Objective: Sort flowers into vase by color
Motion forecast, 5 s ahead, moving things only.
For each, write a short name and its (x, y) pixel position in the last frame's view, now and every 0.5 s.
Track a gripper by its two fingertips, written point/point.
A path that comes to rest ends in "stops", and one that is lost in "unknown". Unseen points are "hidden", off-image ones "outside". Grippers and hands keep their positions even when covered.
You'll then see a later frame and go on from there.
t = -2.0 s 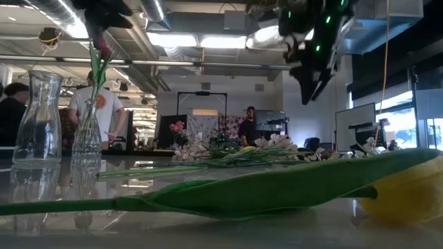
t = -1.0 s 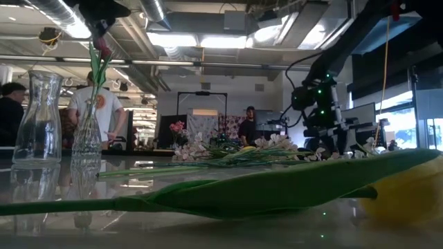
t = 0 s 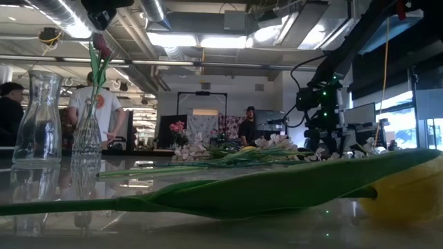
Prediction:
dark red tulip: (331, 157) (325, 151) (279, 84) (242, 3) (238, 14) (234, 25) (200, 26) (122, 13) (96, 24) (93, 39) (91, 47)
robot's left gripper: (132, 1)/outside outside outside outside outside outside outside (159, 1)/(160, 1) (104, 15)/(104, 15) (92, 19)/(92, 19) (85, 17)/(85, 16)
robot's right gripper: (334, 155)/(335, 155) (320, 144)/(320, 144) (262, 62)/(262, 62) outside outside outside outside outside outside outside outside

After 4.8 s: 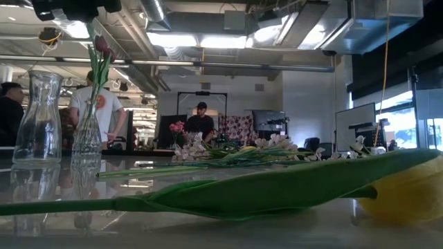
dark red tulip: (92, 47) (90, 47) (92, 62) (93, 77) (93, 84) (92, 85) (94, 89) stops
robot's left gripper: (89, 19)/(90, 19) (87, 12)/(88, 12) (86, 22)/(86, 22) (99, 39)/(100, 39) (91, 40)/(100, 43) (88, 39)/(99, 44) (101, 54)/(112, 54) (129, 53)/(137, 49) (134, 19)/(134, 6) (148, 5)/outside (193, 32)/(196, 19)
robot's right gripper: outside outside outside outside outside outside outside outside/(255, 4) (261, 14)/(257, 24) (253, 63)/(249, 65) (275, 78)/(271, 76)

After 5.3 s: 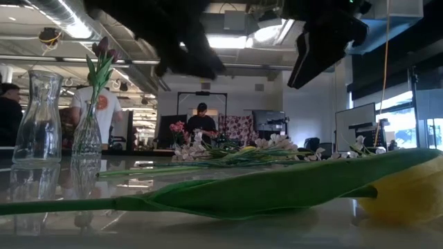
yellow tulip: (187, 164) (187, 164) (187, 164) hidden hidden (76, 21) (79, 32) (78, 42) (68, 44) (55, 44) (56, 53)
robot's left gripper: (218, 80)/(226, 74) (234, 142)/(244, 142) (237, 159)/(244, 159) (232, 97)/(232, 97) outside outside outside (104, 10)/(110, 4) outside outside (91, 6)/outside
robot's right gripper: (293, 85)/(289, 84) (310, 85)/(305, 84) (309, 84)/(305, 83) (308, 78)/(304, 78) (299, 73)/(296, 74) (296, 71)/(294, 72) stops

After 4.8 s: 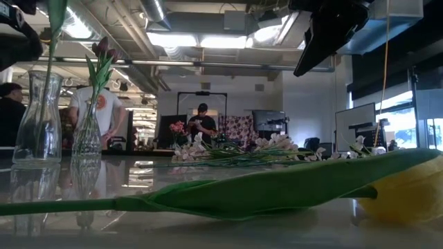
yellow tulip: (53, 50) (61, 59) (65, 63) stops
robot's left gripper: outside (116, 30)/(113, 22) (117, 30)/(115, 22) (98, 31)/(94, 21) (88, 29)/(83, 17) (64, 32)/(61, 19) outside outside outside outside (197, 149)/(203, 148)
robot's right gripper: (296, 71)/(294, 73) (296, 71)/(294, 72) (298, 72)/(295, 73) (298, 72)/(296, 74) (298, 72)/(296, 74) (299, 72)/(297, 74) (297, 70)/(295, 73) (299, 70)/(296, 74) (312, 58)/(309, 64) (355, 16)/(346, 33) (356, 45)/(348, 56)

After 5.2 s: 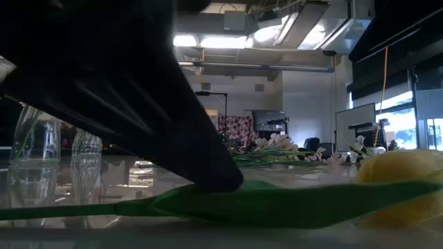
yellow tulip: (263, 201) (253, 209) (201, 2) hidden hidden hidden hidden hidden hidden hidden (55, 31)
robot's left gripper: (222, 180)/(234, 186) (180, 221)/(176, 230) outside outside outside outside outside outside outside outside outside
robot's right gripper: (360, 48)/(351, 59) (364, 49)/(354, 60) (368, 50)/(356, 61) (361, 48)/(351, 59) outside outside outside outside outside outside outside

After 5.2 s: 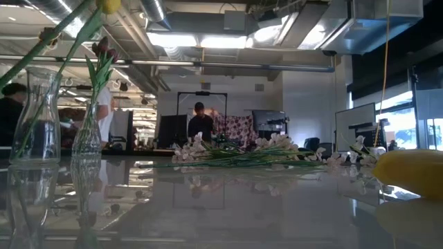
yellow tulip: (55, 31) (144, 58) (191, 54) (239, 55) hidden hidden (73, 10) (78, 12) (74, 16) (62, 21) (53, 24)

